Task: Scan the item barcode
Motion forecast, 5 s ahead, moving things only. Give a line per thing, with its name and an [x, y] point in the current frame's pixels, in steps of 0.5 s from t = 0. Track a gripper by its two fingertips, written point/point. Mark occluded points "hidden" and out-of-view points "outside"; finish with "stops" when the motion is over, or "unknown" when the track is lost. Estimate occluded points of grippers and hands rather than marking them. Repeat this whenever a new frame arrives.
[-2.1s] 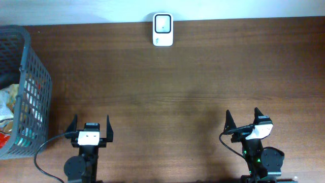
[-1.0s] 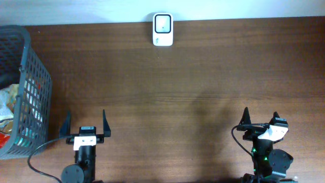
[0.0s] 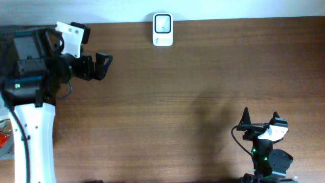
pale yellow snack bag: [6, 103] [6, 103] [6, 103] hidden [167, 65] [177, 87] [175, 90] stops
orange spaghetti packet: [15, 114] [15, 114] [15, 114] [15, 114] [15, 114] [15, 114] [15, 114] [14, 113] [13, 111] [19, 92] [93, 54]
left gripper: [112, 57]/[104, 76] outside [3, 104]/[12, 99] outside [154, 59]/[151, 74] [122, 59]/[119, 75] [48, 25]/[52, 44] outside [6, 108]/[18, 110] [17, 87]/[27, 93] [97, 48]/[96, 68]

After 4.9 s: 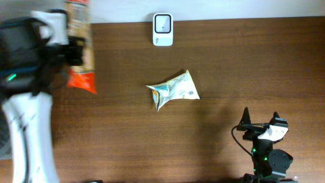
pale yellow snack bag: [175, 90] [176, 89] [176, 88] [176, 88] [176, 88] [176, 88] [176, 88] [178, 88] [188, 88] stops
orange spaghetti packet: [80, 45] [143, 93] [144, 96] [144, 96] [144, 96] [144, 96] [146, 96] [150, 97] [160, 99] stops
white tube with gold cap: hidden hidden hidden hidden hidden [15, 38] [65, 63] [132, 97] [137, 100] stops
left gripper: [84, 41]/[84, 62] [148, 76]/[144, 91] [102, 26]/[104, 47] outside [6, 88]/[13, 93] [10, 49]/[10, 63] [64, 55]/[62, 72] [119, 72]/[119, 87] [45, 45]/[51, 62] [10, 127]/[18, 137] outside

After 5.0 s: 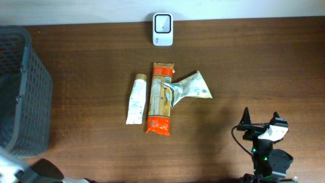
pale yellow snack bag: [188, 88] [188, 88] [188, 88] [188, 88] [189, 89] [195, 92] [197, 92] [197, 91] [198, 90] [194, 91] [206, 76]
left gripper: outside [160, 81]/[155, 96] [119, 31]/[119, 50] stops
right gripper: [246, 107]/[276, 112] [246, 107]/[276, 112] [246, 107]/[276, 112] [197, 90]/[209, 85] [166, 81]/[162, 67] [201, 98]/[188, 82] [216, 109]/[203, 96] [209, 100]/[204, 90] [207, 87]/[200, 83] [199, 90]/[196, 87] [213, 79]/[210, 75]

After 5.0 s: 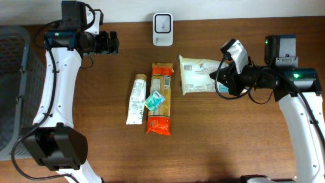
pale yellow snack bag: [206, 76] [194, 59] [197, 33] [178, 20] [170, 18] [182, 25] [233, 60] [250, 85] [251, 89] stops
small teal tissue pack: [154, 101] [154, 101] [154, 101] [154, 101] [154, 101] [154, 101] [154, 101] [154, 101] [154, 101] [158, 102] [172, 106]
right gripper: [213, 79]/[210, 75] [202, 62]/[201, 59] [201, 37]/[200, 34] [177, 20]/[181, 22] [171, 19]/[176, 21] [181, 24]/[185, 25] [236, 59]/[238, 54] [277, 75]/[257, 62] [188, 84]/[180, 72] [158, 92]/[164, 91] [178, 92]/[177, 82]

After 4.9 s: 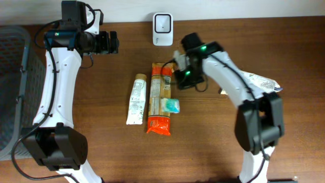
small teal tissue pack: [170, 105] [180, 108] [190, 101] [194, 97] [194, 96] [190, 77] [199, 56] [181, 45] [173, 37] [169, 28] [165, 20]
right gripper: [180, 88]/[175, 76] [173, 105]/[184, 107] [181, 102]/[194, 102] [204, 93]/[196, 86] [200, 97]/[196, 88] [194, 80]/[193, 75] [204, 59]/[203, 56] [186, 48]/[185, 45] [176, 39]/[177, 36] [170, 29]/[173, 28] [164, 20]/[169, 20]

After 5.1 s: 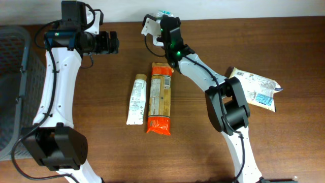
orange spaghetti packet: [160, 99] [160, 99] [160, 99] [160, 99] [160, 99] [160, 99] [160, 99] [166, 91] [175, 79] [181, 72] [182, 71]
small teal tissue pack: [165, 18] [162, 24] hidden [202, 73] [217, 93] [217, 93] [217, 92] hidden hidden hidden [224, 60]
right gripper: [162, 18]/[169, 18] [161, 23]/[168, 22] [161, 24]/[168, 23] [196, 74]/[211, 78] [210, 94]/[223, 97] [204, 78]/[187, 74] [164, 98]/[172, 96] [161, 98]/[174, 94] [185, 86]/[188, 78] [186, 77]/[185, 66] [153, 75]/[154, 61]

